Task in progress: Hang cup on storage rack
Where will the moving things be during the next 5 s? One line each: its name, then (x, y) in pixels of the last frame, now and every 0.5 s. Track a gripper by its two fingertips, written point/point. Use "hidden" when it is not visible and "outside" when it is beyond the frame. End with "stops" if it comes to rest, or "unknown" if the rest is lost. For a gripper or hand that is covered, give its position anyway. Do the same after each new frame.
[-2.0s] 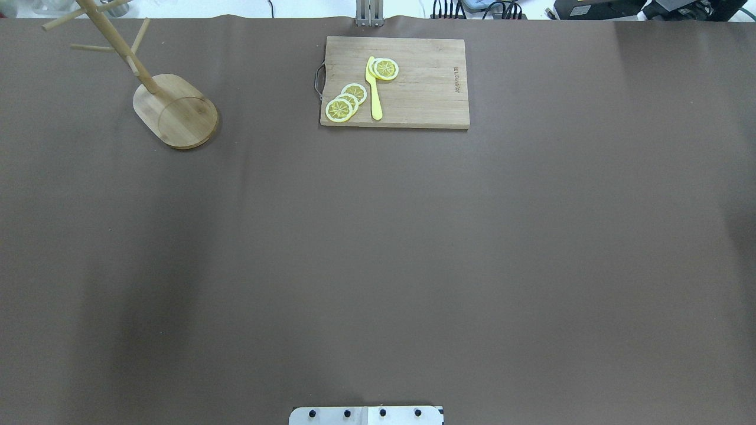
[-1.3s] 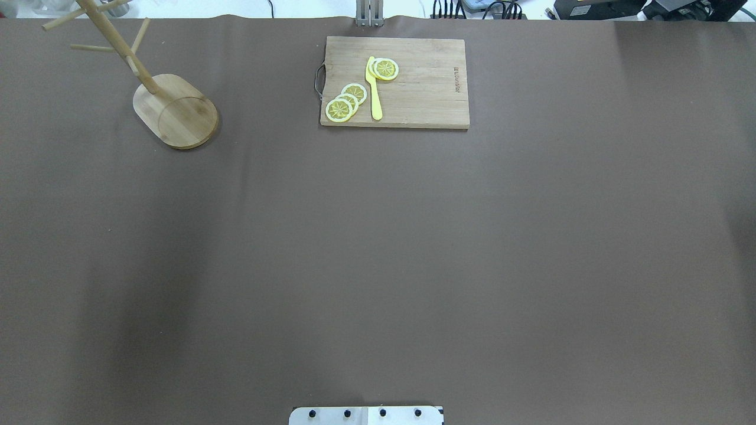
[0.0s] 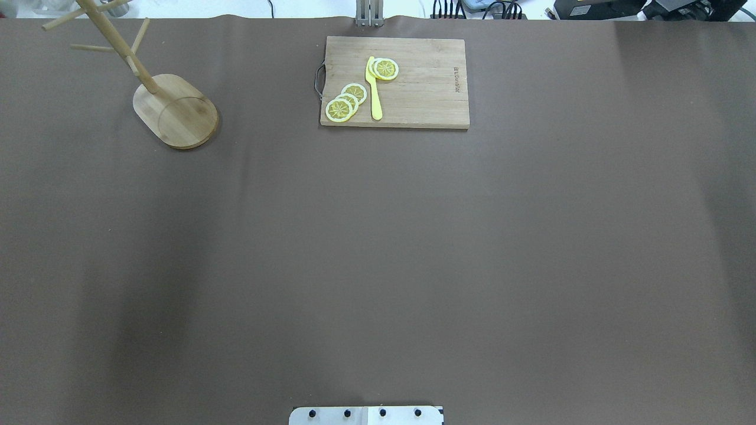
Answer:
blue cup: hidden hidden hidden (638, 122) (578, 136) (470, 190) (399, 222) (363, 234) hidden hidden (358, 233)
robot's right gripper: outside outside (720, 97)/(721, 97) (625, 97)/(626, 98) (531, 127)/(532, 127) (458, 174)/(459, 175) (381, 191)/(382, 193) (355, 211)/(355, 212) (352, 211)/(354, 216) (360, 172)/(376, 197) (426, 141)/(464, 169)

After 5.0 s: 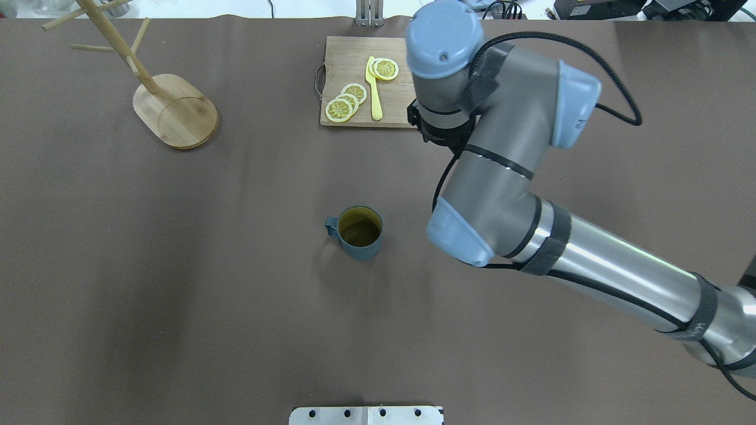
robot's left gripper: outside outside (3, 130)/(29, 158) (85, 147)/(114, 174) (163, 172)/(193, 198) (239, 199)/(271, 225) (287, 216)/(318, 240) (311, 218)/(336, 238) (323, 220)/(339, 233) stops
robot's right gripper: (429, 140)/(467, 168) (529, 115)/(580, 130) (636, 102)/(693, 103) (750, 112)/outside outside outside outside outside stops

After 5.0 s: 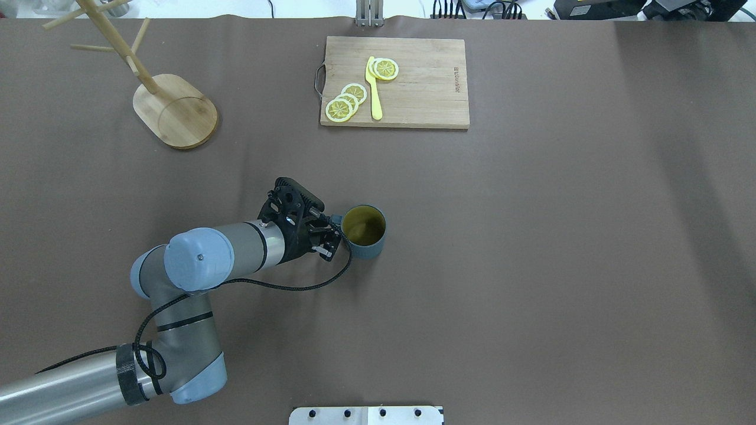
blue cup: (363, 231) (362, 232) (359, 232) (356, 214) (345, 181) (322, 143) (288, 99) (258, 62) (232, 41) (187, 15) (166, 9)
robot's left gripper: (329, 221)/(340, 230) (332, 222)/(340, 228) (336, 223)/(337, 224) (333, 205)/(335, 206) (322, 180)/(323, 181) (307, 162)/(309, 161) (271, 132)/(272, 131) (254, 100)/(255, 98) (239, 81)/(239, 79) (205, 51)/(204, 49) (189, 45)/(188, 43)

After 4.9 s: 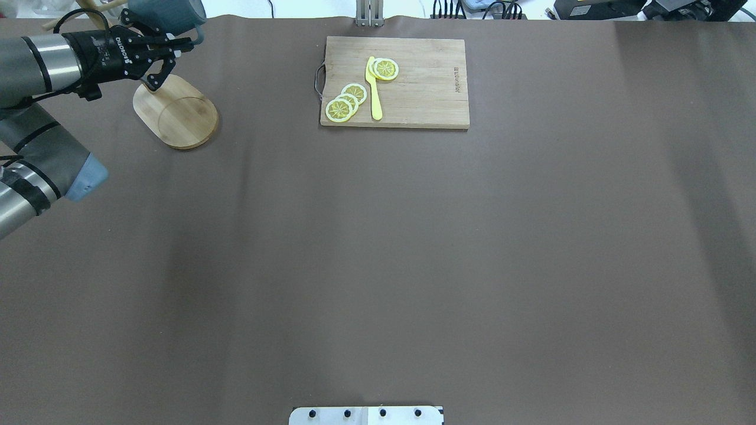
blue cup: (168, 9) (161, 8) (163, 3) (160, 1) (143, 0) (132, 0) (126, 3) (132, 6) (135, 9) (132, 11) (130, 12)
robot's left gripper: (191, 46)/(190, 44) (186, 41)/(185, 39) (191, 32)/(190, 30) (191, 22)/(190, 19) (173, 10)/(171, 8) (162, 16)/(160, 14) (155, 26)/(153, 24) (163, 35)/(162, 33) (167, 39)/(165, 36) (175, 55)/(155, 23) (173, 57)/(145, 11)

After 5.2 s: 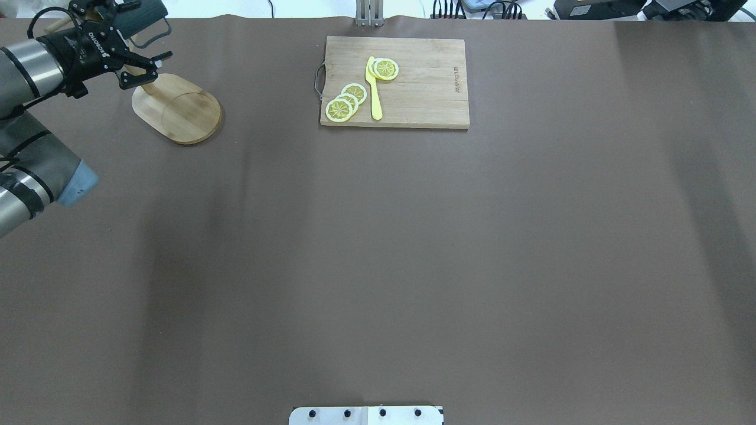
robot's left gripper: (170, 52)/(140, 5) (153, 42)/outside (144, 62)/(117, 4) (124, 94)/(104, 34) (77, 120)/(63, 75) (14, 127)/(18, 116) outside outside outside outside outside

